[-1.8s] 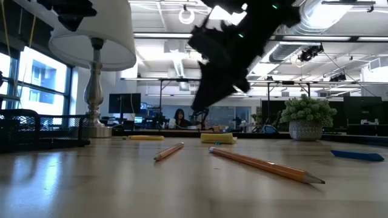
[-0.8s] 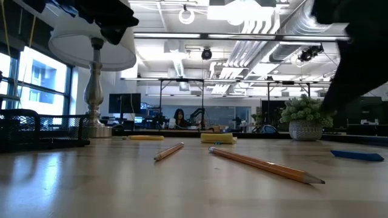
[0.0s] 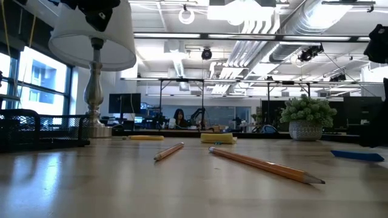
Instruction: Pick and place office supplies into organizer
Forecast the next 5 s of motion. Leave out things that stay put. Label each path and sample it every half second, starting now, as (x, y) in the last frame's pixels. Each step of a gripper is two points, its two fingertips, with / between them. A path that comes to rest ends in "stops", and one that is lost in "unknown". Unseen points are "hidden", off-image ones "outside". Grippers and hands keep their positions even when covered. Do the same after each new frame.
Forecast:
blue eraser: (357, 156) (355, 156) (353, 149) (318, 95) (254, 37) hidden hidden hidden hidden hidden hidden
robot's left gripper: (118, 1)/outside (113, 2)/outside (113, 3)/outside (113, 3)/outside (121, 9)/(115, 5) outside outside outside outside outside outside
robot's right gripper: (358, 145)/(365, 145) (344, 159)/(350, 157) (347, 158)/(349, 157) (318, 92)/(321, 92) (246, 28)/(252, 29) outside/(180, 5) outside outside outside outside outside

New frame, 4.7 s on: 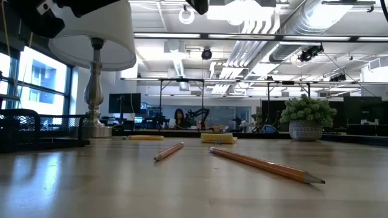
robot's left gripper: outside outside outside (114, 7)/(114, 7) (33, 27)/(33, 27) outside outside outside outside (40, 95)/outside (126, 85)/(113, 81)
robot's right gripper: outside outside outside outside/(159, 14) (160, 64)/(168, 72) (160, 82)/(166, 87) (162, 85)/(167, 88) (165, 89)/(169, 91) (166, 90)/(170, 92) (169, 90)/(173, 91) (241, 104)/(241, 106)

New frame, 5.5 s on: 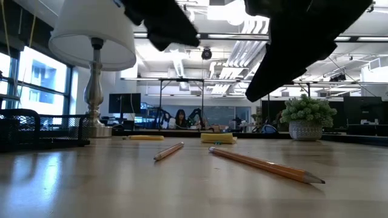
robot's left gripper: (200, 45)/(198, 39) outside outside outside outside outside outside outside outside outside outside
robot's right gripper: (250, 100)/(250, 102) (260, 114)/(267, 119) (208, 99)/(219, 101) (170, 112)/(190, 113) (183, 119)/(203, 116) (244, 138)/(262, 136) (237, 159)/(255, 153) (250, 153)/(253, 152) outside outside outside

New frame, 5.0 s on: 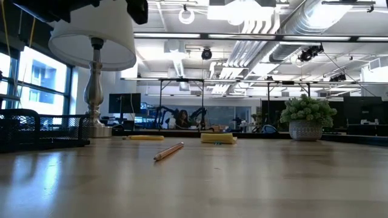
orange pencil: hidden (181, 114) (52, 140) (51, 140) (50, 140) (50, 140) (50, 140) (50, 140) hidden (67, 127) (78, 110)
robot's left gripper: outside outside outside outside (92, 13)/outside (96, 22)/(80, 2) (95, 24)/(78, 4) (95, 25)/(79, 5) (96, 25)/(82, 4) (96, 25)/(82, 4) (101, 17)/outside
robot's right gripper: outside outside (200, 23)/(201, 23) (125, 71)/(132, 73) (82, 67)/(90, 72) (31, 95)/(47, 100) (19, 111)/(46, 118) (23, 136)/(49, 138) (49, 146)/(71, 144) (71, 144)/(74, 143) (101, 82)/(103, 82)

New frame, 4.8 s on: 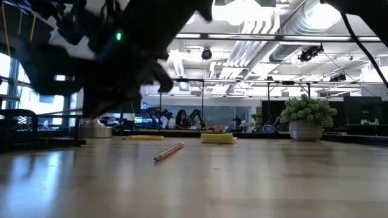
orange pencil: (78, 110) hidden hidden hidden hidden hidden (158, 30) (131, 53) (112, 54) (111, 50) (102, 55)
robot's left gripper: (97, 24)/(82, 4) outside outside outside outside outside (148, 9)/(148, 9) (117, 26)/(117, 25) (107, 24)/(107, 24) (111, 17)/(111, 17) (117, 6)/(117, 6)
robot's right gripper: (87, 116)/(89, 116) (152, 6)/(153, 6) outside outside outside (170, 4)/(173, 4) (168, 42)/(176, 41) (176, 76)/(185, 71) (166, 68)/(175, 64) (127, 54)/(133, 54) (111, 53)/(111, 53)

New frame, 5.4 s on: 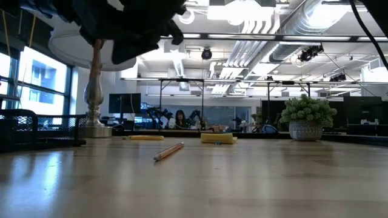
orange pencil: (95, 59) hidden hidden (15, 31) (37, 33) (80, 13) (49, 9) (22, 9) (10, 24) (8, 36) (6, 48)
robot's left gripper: (116, 12)/(116, 12) (79, 8)/(79, 8) outside outside (60, 7)/(59, 6) outside outside outside outside (22, 8)/(21, 7) (12, 25)/(5, 18)
robot's right gripper: (114, 62)/(114, 62) (150, 60)/(150, 60) (166, 66)/(166, 66) (167, 66)/(167, 66) (183, 64)/(183, 63) (166, 76)/(166, 76) (156, 84)/(156, 84) (130, 75)/(130, 75) (129, 75)/(129, 75) (127, 72)/(127, 72) (126, 72)/(126, 72)

